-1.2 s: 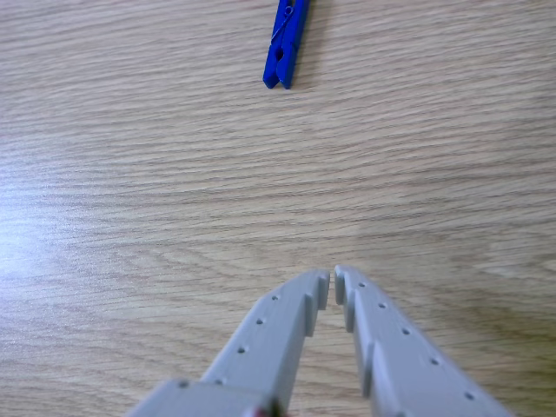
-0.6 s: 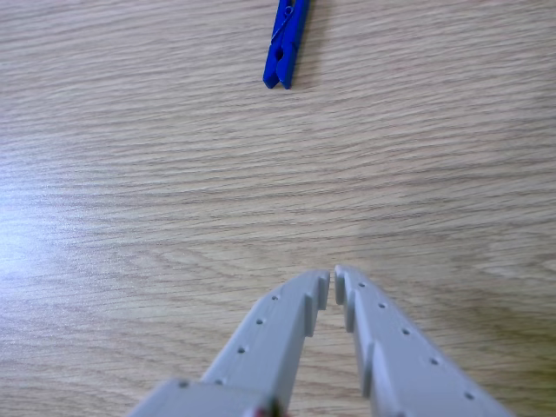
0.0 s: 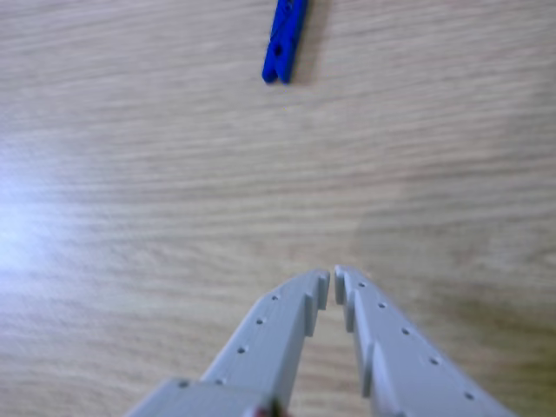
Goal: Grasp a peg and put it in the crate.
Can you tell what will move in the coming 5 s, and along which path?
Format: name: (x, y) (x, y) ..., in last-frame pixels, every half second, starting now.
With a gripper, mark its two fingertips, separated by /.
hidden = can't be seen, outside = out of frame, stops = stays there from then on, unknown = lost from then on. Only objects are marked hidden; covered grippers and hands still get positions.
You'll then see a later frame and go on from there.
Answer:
blue clothes peg: (288, 25) hidden (368, 166) (334, 244) (323, 261) (321, 258) stops
white robot gripper: (327, 272)/(338, 268) (327, 272)/(338, 268) (255, 268)/(340, 268) (241, 268)/(340, 271) (267, 268)/(340, 270) (299, 268)/(341, 268) stops

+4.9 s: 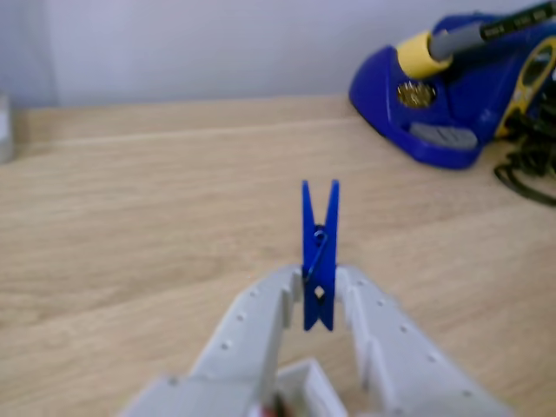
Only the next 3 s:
blue clothes peg: (320, 256) (321, 258) (314, 276) (309, 294) (356, 285) (547, 226) hidden
white robot gripper: (298, 267)/(339, 268) (299, 268)/(341, 268) (287, 265)/(338, 267) (299, 266)/(337, 266) (325, 269)/(337, 266) stops

